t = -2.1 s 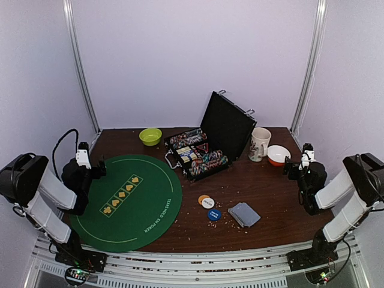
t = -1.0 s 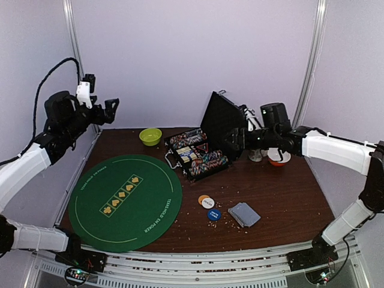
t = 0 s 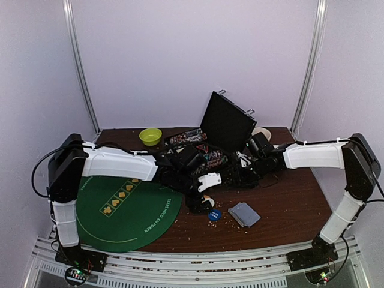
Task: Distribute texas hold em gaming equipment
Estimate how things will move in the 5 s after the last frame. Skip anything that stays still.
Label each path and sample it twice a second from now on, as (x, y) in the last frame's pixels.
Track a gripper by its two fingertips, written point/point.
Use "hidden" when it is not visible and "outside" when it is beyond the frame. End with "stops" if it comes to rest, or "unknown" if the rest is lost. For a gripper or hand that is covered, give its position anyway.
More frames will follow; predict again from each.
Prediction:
white dealer button: (208, 203) hidden hidden hidden (208, 210) (207, 214) hidden (206, 214) (205, 214) hidden hidden
blue small blind button: (214, 214) (214, 214) (214, 214) (215, 218) (226, 240) (236, 260) stops
left gripper: (193, 211)/(209, 210) (196, 209)/(212, 208) (199, 208)/(214, 205) (199, 209)/(214, 207) (199, 212)/(214, 210) (198, 217)/(212, 216) (193, 221)/(208, 222) (188, 224)/(203, 225) (186, 223)/(200, 224) (192, 221)/(206, 222) (196, 219)/(210, 220)
right gripper: (226, 179)/(233, 185) (231, 181)/(239, 185) (236, 182)/(245, 186) (236, 183)/(245, 187) (236, 184)/(245, 187) (236, 185)/(245, 187) (236, 187)/(246, 188) stops

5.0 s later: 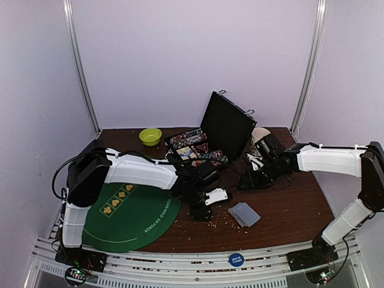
white dealer button: hidden hidden (156, 198) (160, 200) (164, 199) stops
blue small blind button: (236, 260) (236, 260) (236, 260) (236, 260) (236, 260) (236, 260) hidden (241, 265) (241, 265) hidden (209, 267)
left gripper: (196, 219)/(210, 220) (173, 210)/(186, 209) (151, 201)/(162, 198) (155, 202)/(166, 200) (160, 197)/(171, 194) (160, 194)/(172, 189) (158, 197)/(170, 191) (157, 200)/(169, 194) (157, 200)/(169, 194) (157, 200)/(169, 194) (159, 210)/(172, 205)
right gripper: (238, 188)/(247, 190) (238, 187)/(249, 188) (238, 186)/(249, 188) (237, 188)/(248, 190) (230, 210)/(241, 213) (220, 252)/(229, 257) (221, 269)/(231, 271) (229, 271)/(242, 268) (234, 273)/(246, 268) (234, 274)/(246, 269) (231, 267)/(243, 264)

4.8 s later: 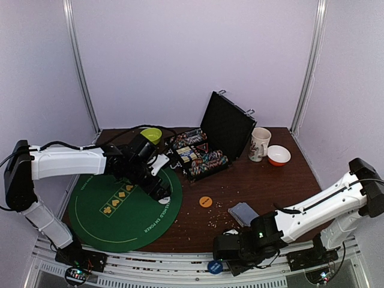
blue small blind button: (215, 267) (196, 267) (188, 266) hidden hidden hidden hidden hidden (176, 226) (150, 219) (110, 208)
left gripper: (157, 200)/(169, 194) (163, 232)/(179, 230) (175, 274)/(191, 263) (176, 277)/(192, 267) (180, 274)/(194, 266) (180, 273)/(193, 266) (180, 272)/(193, 266) (178, 269)/(191, 263) (172, 240)/(184, 234) (145, 223)/(153, 217) (106, 212)/(110, 205)
right gripper: (233, 275)/(245, 270) (227, 250)/(238, 251) (228, 232)/(238, 237) (231, 240)/(242, 245) (229, 242)/(241, 247) (229, 242)/(241, 247) (228, 242)/(240, 247) (227, 242)/(240, 246) (226, 239)/(237, 243) (222, 234)/(233, 239) (216, 229)/(228, 234)

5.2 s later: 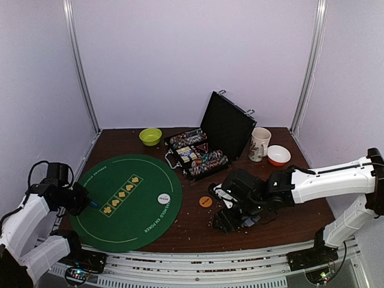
blue small blind button: (92, 204) (84, 201) (79, 199) (80, 202) stops
left gripper: (89, 207)/(91, 200) (82, 204)/(83, 197) (76, 198)/(78, 190) (73, 187)/(77, 178) (75, 176)/(80, 166) (96, 162)/(99, 152) (116, 149)/(117, 137) (119, 150)/(120, 140) (122, 151)/(123, 142) (131, 156)/(136, 148) (133, 158)/(138, 151)
right gripper: (214, 227)/(226, 232) (213, 222)/(225, 227) (210, 216)/(222, 221) (205, 210)/(217, 215) (201, 204)/(213, 210) (200, 203)/(210, 208) (198, 202)/(208, 207) (198, 203)/(208, 208) (198, 205)/(208, 210) (197, 207)/(208, 209) (196, 209)/(209, 203)

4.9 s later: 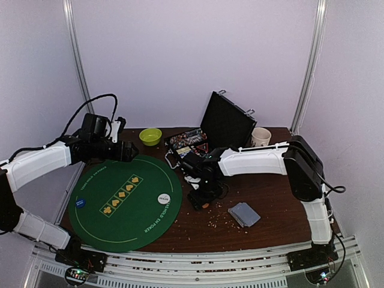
left gripper: (133, 158)/(138, 151) (132, 159)/(138, 151) (132, 160)/(138, 152) (155, 176)/(164, 169) (190, 201)/(204, 195) (204, 207)/(217, 202) (206, 205)/(218, 200) (202, 207)/(214, 202) (190, 213)/(202, 209) stops
right gripper: (196, 209)/(209, 203) (198, 208)/(209, 203) (197, 206)/(209, 200) (213, 195)/(224, 192) (234, 184)/(244, 182) (240, 191)/(250, 188) (243, 193)/(253, 191) stops

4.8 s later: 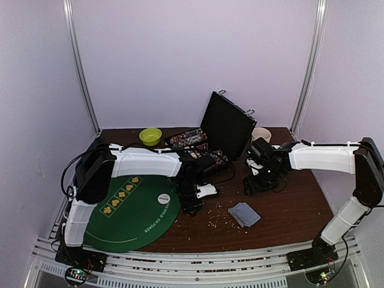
orange big blind button: hidden (212, 181) (212, 181) hidden hidden (194, 223) hidden (195, 223) (197, 223) hidden hidden
left gripper: (188, 215)/(200, 211) (188, 214)/(200, 210) (179, 191)/(191, 186) (174, 183)/(185, 178) (171, 183)/(182, 178) (163, 185)/(175, 180) (158, 192)/(172, 187) (170, 209)/(185, 205) (182, 223)/(196, 219) (190, 234)/(204, 231) (189, 232)/(203, 230)
right gripper: (246, 194)/(256, 193) (245, 193)/(255, 191) (229, 181)/(239, 179) (216, 182)/(227, 182) (207, 190)/(218, 190) (199, 223)/(210, 226) (197, 246)/(209, 252) (217, 228)/(228, 232) (240, 207)/(249, 212) (253, 194)/(262, 200) (252, 195)/(261, 200)

